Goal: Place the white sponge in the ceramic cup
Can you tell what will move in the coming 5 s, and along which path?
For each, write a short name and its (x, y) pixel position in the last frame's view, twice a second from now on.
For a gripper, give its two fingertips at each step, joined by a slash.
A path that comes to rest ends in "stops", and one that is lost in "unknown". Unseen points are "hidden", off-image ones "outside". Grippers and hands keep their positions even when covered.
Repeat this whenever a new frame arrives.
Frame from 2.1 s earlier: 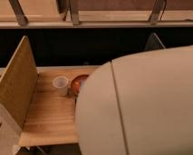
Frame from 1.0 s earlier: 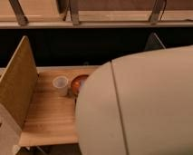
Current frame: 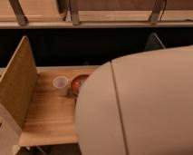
robot's right gripper: (138, 111)/(120, 120) (138, 110)/(120, 119) (133, 96)/(117, 109) (122, 88)/(109, 103) (123, 87)/(109, 102) (120, 81)/(107, 97) (108, 77)/(96, 94) (108, 76)/(96, 92) (106, 67)/(93, 84) (94, 65)/(83, 82) (100, 68)/(89, 82)

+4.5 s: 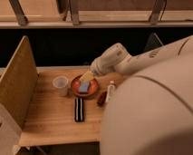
robot's right gripper: (94, 65)/(83, 82) (100, 68)/(89, 82) (102, 73)/(91, 85) (101, 74)/(91, 88) (94, 77)/(85, 91) (88, 80)/(79, 93) (89, 81)/(79, 92) (90, 83)/(79, 92) (87, 86)/(80, 91) (84, 87)/(83, 88) (85, 82)/(84, 83)

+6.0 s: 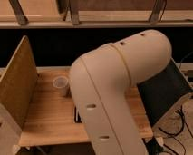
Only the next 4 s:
blue-grey sponge: hidden (77, 61) (67, 64) (64, 65) (60, 66) (57, 70) (56, 76) (56, 77) (57, 77)
robot's right gripper: (84, 65)/(83, 65) (78, 57)/(77, 58) (68, 60)/(67, 61) (65, 61)/(64, 62) (61, 62)/(60, 63) (57, 65)/(56, 67) (56, 71)/(55, 73) (57, 68)/(53, 77) (59, 64)/(53, 81)

